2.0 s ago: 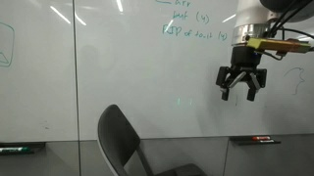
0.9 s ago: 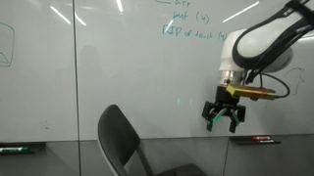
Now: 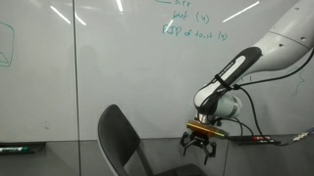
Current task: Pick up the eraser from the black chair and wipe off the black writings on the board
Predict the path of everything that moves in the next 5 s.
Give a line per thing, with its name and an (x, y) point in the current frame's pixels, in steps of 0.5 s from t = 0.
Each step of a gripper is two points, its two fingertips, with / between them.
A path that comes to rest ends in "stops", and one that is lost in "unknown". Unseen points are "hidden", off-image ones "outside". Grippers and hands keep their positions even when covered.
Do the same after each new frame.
black whiteboard eraser: hidden hidden hidden hidden hidden hidden hidden (213, 151) (227, 135) (236, 111) (241, 94)
gripper: (205, 163)/(186, 156) (195, 173)/(178, 163) (195, 174)/(182, 163) outside/(183, 166) outside/(182, 168) (189, 174)/(182, 169) (195, 174)/(187, 169) (218, 156)/(207, 152) (236, 134)/(224, 131) (242, 110)/(230, 107) (248, 95)/(238, 93)

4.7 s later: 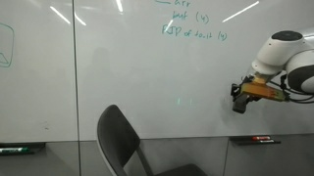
black whiteboard eraser: (240, 103) (241, 86) (241, 83) (246, 82) (252, 82) (258, 83) (247, 83) (241, 85) (250, 95) (239, 105) (231, 99)
gripper: (245, 103)/(234, 100) (246, 86)/(237, 84) (245, 82)/(236, 82) (251, 80)/(242, 80) (267, 82)/(258, 82) (269, 82)/(259, 82) (246, 84)/(238, 84) (242, 83)/(235, 84) (255, 95)/(247, 97) (242, 106)/(235, 109) (233, 97)/(226, 100)

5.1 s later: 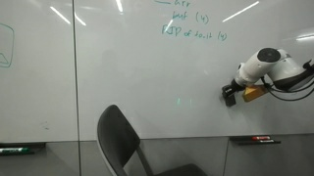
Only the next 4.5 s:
black whiteboard eraser: (229, 96) (237, 94) (244, 92) (244, 107) (233, 127) (226, 150) (216, 170) hidden hidden hidden
gripper: (232, 94)/(225, 97) (235, 93)/(228, 96) (248, 89)/(240, 93) (248, 104)/(240, 108) (234, 122)/(227, 125) (227, 146)/(221, 149) (216, 171)/(211, 172) outside outside (208, 168)/(202, 165)

